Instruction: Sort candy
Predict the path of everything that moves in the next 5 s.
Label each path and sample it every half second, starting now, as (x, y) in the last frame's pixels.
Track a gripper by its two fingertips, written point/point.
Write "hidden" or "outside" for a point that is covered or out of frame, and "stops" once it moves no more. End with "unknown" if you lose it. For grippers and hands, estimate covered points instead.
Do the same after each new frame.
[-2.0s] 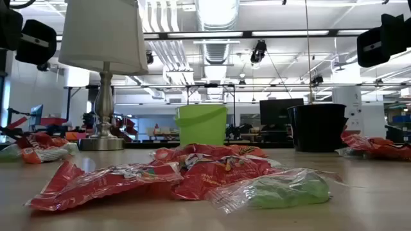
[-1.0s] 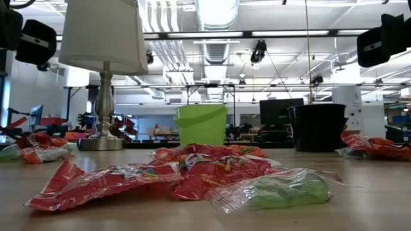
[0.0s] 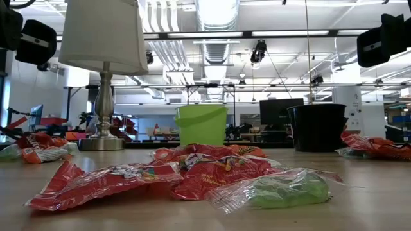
robot's left gripper: outside outside outside outside outside (68, 29)/(55, 16) (55, 22)/(39, 6) (58, 24)/(43, 8) (59, 22)/(42, 9) (59, 22)/(43, 10) (61, 26)/(45, 12)
robot's right gripper: outside/(386, 25) outside/(385, 22) (372, 33)/(355, 45) (332, 53)/(330, 65) (331, 54)/(330, 67) stops

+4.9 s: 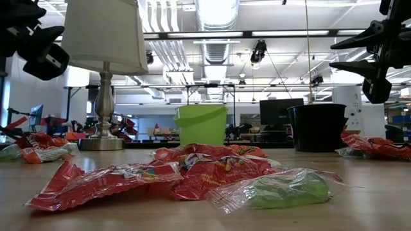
robot's left gripper: (60, 28)/(44, 14) (74, 29)/(63, 17) (75, 31)/(63, 21) (78, 32)/(67, 21) (82, 35)/(73, 24) (85, 6)/outside outside outside outside outside outside
robot's right gripper: (331, 56)/(331, 70) (331, 56)/(331, 70) (331, 56)/(331, 70) (331, 56)/(331, 70) (331, 56)/(331, 70) (331, 49)/(330, 63) outside/(330, 6) outside outside outside outside

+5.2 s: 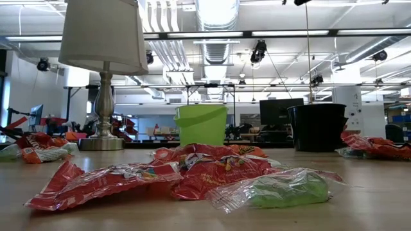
orange candy packet: (392, 150) (392, 150) (392, 150) (392, 150) (392, 150) (392, 150) (392, 150) (390, 149) (371, 126) (327, 71) (313, 62)
robot's right gripper: outside/(294, 5) (287, 11)/(288, 18) (315, 39)/(315, 45) (372, 73)/(374, 76) (403, 114)/(408, 114) (408, 135)/outside outside outside (392, 121)/(395, 123) (321, 71)/(324, 73) (311, 66)/(314, 66)

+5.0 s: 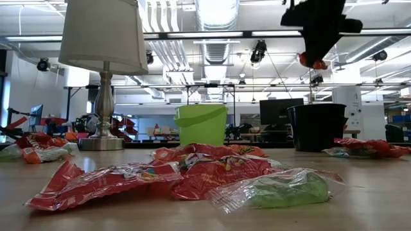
orange candy packet: (313, 62) (317, 76) (313, 79) hidden hidden hidden hidden hidden hidden hidden hidden
robot's left gripper: outside outside outside outside outside outside (117, 21)/(111, 15) (151, 53)/(142, 48) (185, 82)/(177, 80) (197, 107)/(186, 108) (203, 127)/(191, 130)
robot's right gripper: (311, 66)/(314, 66) (317, 80)/(320, 79) (310, 83)/(316, 82) (306, 80)/(313, 79) (299, 73)/(306, 74) (296, 64)/(304, 67) (297, 56)/(306, 60) (298, 56)/(306, 60) (299, 56)/(306, 59) (308, 56)/(314, 60) (318, 40)/(325, 45)

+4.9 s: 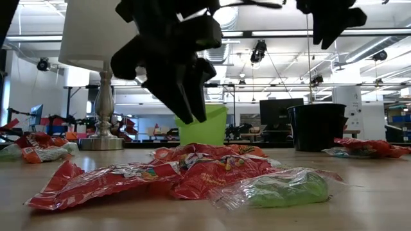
red candy packet: (207, 153) (208, 154) (207, 143) (204, 113) (200, 88) (192, 84) (188, 85) (187, 92) hidden hidden hidden
robot's left gripper: (203, 122)/(192, 124) (212, 142)/(201, 147) (210, 161)/(201, 166) (202, 149)/(202, 149) (203, 76)/(203, 76) (195, 70)/(195, 70) (193, 90)/(193, 90) (195, 94)/(195, 94) (199, 101)/(199, 100) (200, 102)/(201, 100) (191, 101)/(193, 98)
robot's right gripper: (317, 43)/(324, 48) (318, 36)/(326, 41) (318, 36)/(325, 41) (317, 36)/(324, 41) (315, 37)/(323, 42) (308, 41)/(316, 44) (291, 42)/(299, 42) (295, 56)/(302, 53) (299, 60)/(306, 58) (297, 62)/(304, 60) (296, 62)/(302, 61)

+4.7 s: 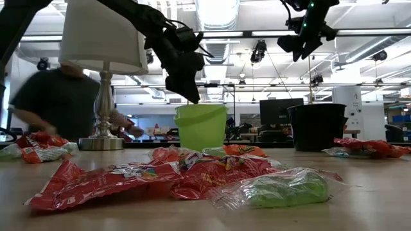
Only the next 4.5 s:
robot's left gripper: (197, 102)/(199, 100) (190, 92)/(191, 87) (168, 81)/(168, 75) (140, 68)/(139, 60) (110, 70)/(106, 64) stops
robot's right gripper: (297, 62)/(304, 60) (294, 62)/(300, 61) (283, 63)/(288, 63) (285, 66)/(291, 67) (265, 46)/(269, 51) (261, 41)/(268, 50) (252, 81)/(261, 89) (226, 79)/(232, 88) (233, 82)/(247, 101) (253, 112)/(267, 127)

